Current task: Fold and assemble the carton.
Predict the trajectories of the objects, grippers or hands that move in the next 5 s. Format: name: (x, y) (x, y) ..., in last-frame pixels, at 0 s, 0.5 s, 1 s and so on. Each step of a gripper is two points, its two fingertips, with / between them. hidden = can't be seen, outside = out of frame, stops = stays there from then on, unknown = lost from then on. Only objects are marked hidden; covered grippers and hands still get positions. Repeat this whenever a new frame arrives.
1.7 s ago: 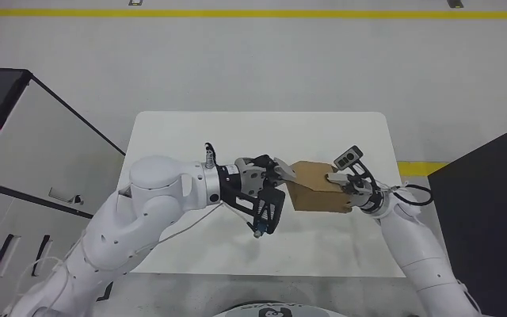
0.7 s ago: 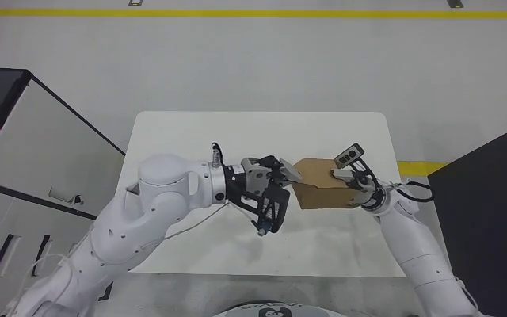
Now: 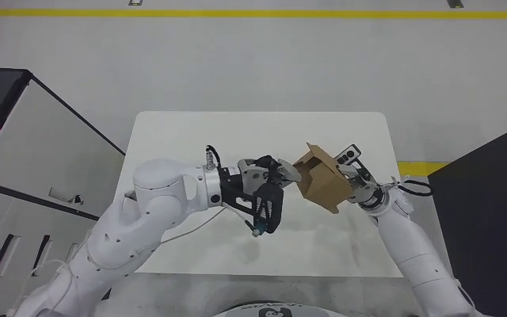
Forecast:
brown cardboard carton: (322, 178) (322, 183) (322, 187) (322, 188) (322, 188) (322, 189) (321, 191) stops
left gripper: (302, 178)/(299, 181) (310, 182)/(308, 185) (315, 185)/(313, 188) (315, 186)/(313, 189) (316, 186)/(314, 189) (316, 185)/(314, 188) (316, 187)/(314, 190) (317, 190)/(314, 193) (315, 189)/(312, 192) (309, 184)/(306, 187) (306, 180)/(303, 184)
right gripper: (334, 167)/(332, 174) (332, 173)/(330, 179) (331, 176)/(329, 182) (330, 175)/(329, 181) (330, 176)/(329, 181) (330, 177)/(329, 182) stops

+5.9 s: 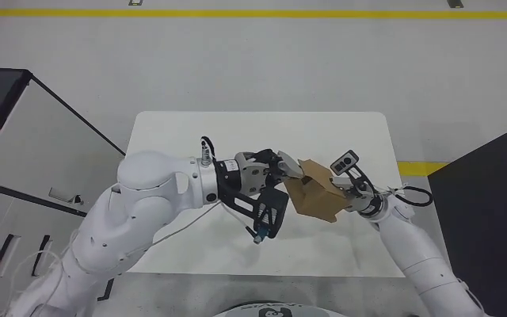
left gripper: (303, 174)/(301, 178) (307, 178)/(304, 182) (311, 180)/(308, 184) (314, 184)/(310, 188) (315, 188)/(312, 191) (314, 187)/(311, 190) (309, 184)/(306, 188) (309, 189)/(306, 192) (311, 191)/(308, 195) (313, 193)/(310, 196) (315, 194)/(312, 197)

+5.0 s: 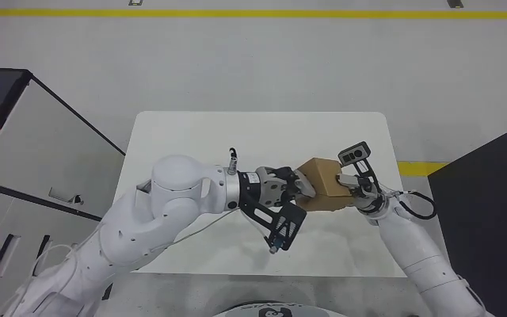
brown cardboard carton: (323, 185) (323, 186) (323, 186) (323, 189) (323, 191) (323, 189) (324, 188) (326, 187) (327, 181) (327, 172) (326, 162)
left gripper: (315, 194)/(312, 197) (316, 194)/(313, 197) (313, 190)/(310, 193) (315, 196)/(312, 198) (317, 198)/(314, 200) (314, 188)/(311, 191) (301, 172)/(298, 183) (283, 142)/(277, 184) (261, 132)/(260, 186) (243, 131)/(246, 188) (231, 132)/(238, 189)
right gripper: (336, 178)/(337, 182) (336, 180)/(337, 185) (337, 181)/(338, 185) (336, 182)/(337, 187) (336, 184)/(336, 189) (338, 184)/(339, 188) (341, 183)/(342, 188) (345, 183)/(346, 188) (334, 182)/(335, 181) (321, 180)/(323, 175) (313, 177)/(316, 170)

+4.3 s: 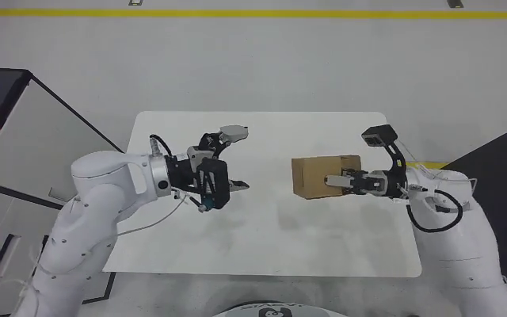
brown cardboard carton: (327, 177) (326, 166) (324, 158) (320, 154) (307, 158) (295, 162) (288, 166) (282, 170) (276, 171) (274, 172) (273, 173)
left gripper: (248, 130)/(250, 187) (236, 132)/(242, 189) (226, 129)/(235, 186) (219, 126)/(230, 182) (219, 131)/(229, 186) (218, 136)/(228, 189) (202, 137)/(214, 188) (189, 138)/(203, 187) stops
right gripper: (325, 181)/(326, 177) (316, 178)/(319, 172) (310, 175)/(314, 168) (305, 173)/(309, 166) (294, 177)/(298, 170) (284, 181)/(286, 174) (278, 185)/(280, 178) (272, 188)/(274, 182) (267, 188)/(268, 182) (265, 188)/(266, 183) (264, 189)/(264, 184)

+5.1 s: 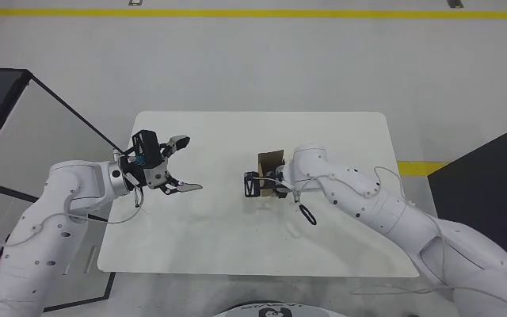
left gripper: (189, 138)/(203, 187) (189, 138)/(203, 187) (189, 138)/(203, 187) (189, 138)/(203, 187) (189, 138)/(203, 187) (200, 142)/(215, 184) (217, 152)/(226, 174) (242, 170)/(244, 174) (252, 171)/(253, 175) (257, 167)/(258, 170) (258, 166)/(260, 169)
right gripper: (264, 189)/(264, 184) (269, 197)/(272, 164) (292, 201)/(295, 156) (291, 201)/(294, 156) (299, 197)/(298, 158) (304, 185)/(303, 159) (300, 174)/(301, 161) (293, 167)/(295, 166) (288, 167)/(291, 166) (284, 168)/(287, 166) (279, 169)/(282, 166)

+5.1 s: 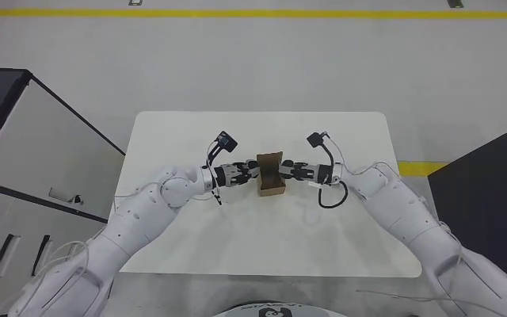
right gripper: (278, 169)/(280, 166) (276, 169)/(278, 167) (273, 170)/(275, 167) (272, 170)/(274, 168) (270, 171)/(273, 168) stops

